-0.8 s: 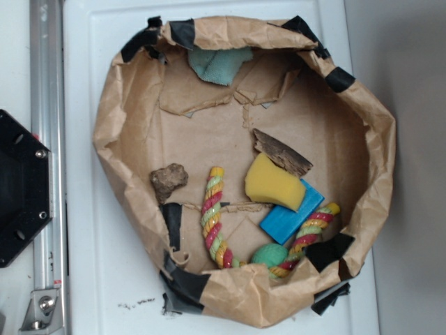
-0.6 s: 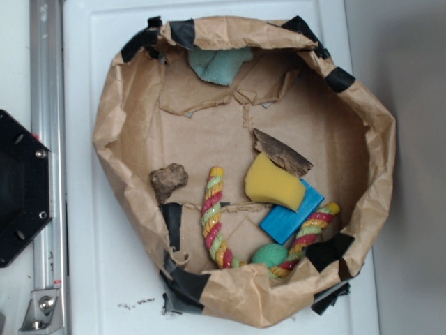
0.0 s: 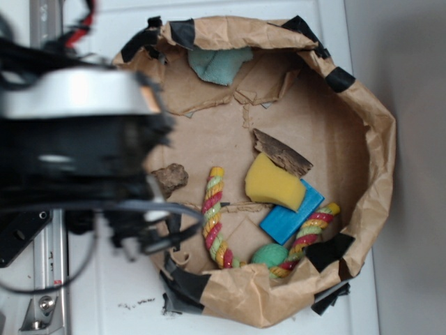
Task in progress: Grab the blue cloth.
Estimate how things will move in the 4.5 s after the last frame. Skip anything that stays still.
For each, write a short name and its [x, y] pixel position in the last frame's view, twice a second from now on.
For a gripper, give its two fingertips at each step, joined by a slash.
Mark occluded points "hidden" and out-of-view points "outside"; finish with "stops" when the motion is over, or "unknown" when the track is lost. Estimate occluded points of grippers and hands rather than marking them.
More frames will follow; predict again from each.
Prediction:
light blue cloth: [219, 64] hidden hidden hidden hidden hidden hidden [248, 61] [251, 112] [254, 163]
black robot gripper: [155, 183]/[159, 119] [248, 144]/[245, 87] [243, 111]/[222, 67] [241, 86]/[207, 57] [241, 72]/[204, 54] [240, 75]/[216, 63] [234, 71]/[221, 63] [238, 70]/[230, 62] [243, 115]/[237, 105] [245, 159]/[241, 148]

